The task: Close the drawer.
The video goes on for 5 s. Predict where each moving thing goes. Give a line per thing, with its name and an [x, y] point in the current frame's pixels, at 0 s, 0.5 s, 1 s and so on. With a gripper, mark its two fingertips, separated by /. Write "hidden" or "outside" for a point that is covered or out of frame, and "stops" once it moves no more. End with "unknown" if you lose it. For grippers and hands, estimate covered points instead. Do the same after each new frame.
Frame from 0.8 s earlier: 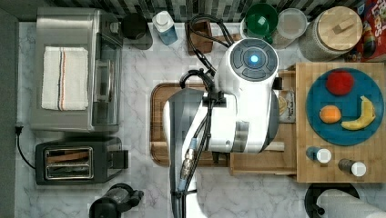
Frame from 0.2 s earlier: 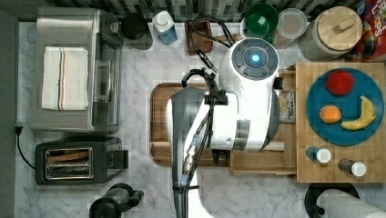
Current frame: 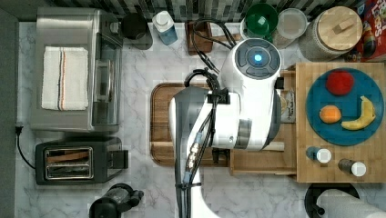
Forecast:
wooden drawer with black handle: [265, 122] [265, 122] [265, 122] [265, 122] [265, 122] [265, 122] [271, 122] [282, 122] [299, 122] [323, 122] [329, 122]
bag of chips: [270, 108] [270, 108] [270, 108] [270, 108] [270, 108] [270, 108] [275, 108] [286, 108] [294, 108] hidden hidden
white wrapped bar: [267, 146] [267, 146] [267, 146] [267, 146] [267, 146] [267, 146] [273, 146] [284, 146] [293, 146] hidden hidden
gripper: [229, 102]/[222, 96] [232, 111]/[207, 100] [217, 110]/[198, 106] [191, 113]/[185, 112] [184, 117]/[179, 117] [196, 125]/[192, 125] [217, 120]/[213, 121] [230, 120]/[225, 120] [245, 118]/[241, 120] [268, 117]/[264, 118] [276, 119]/[271, 120]

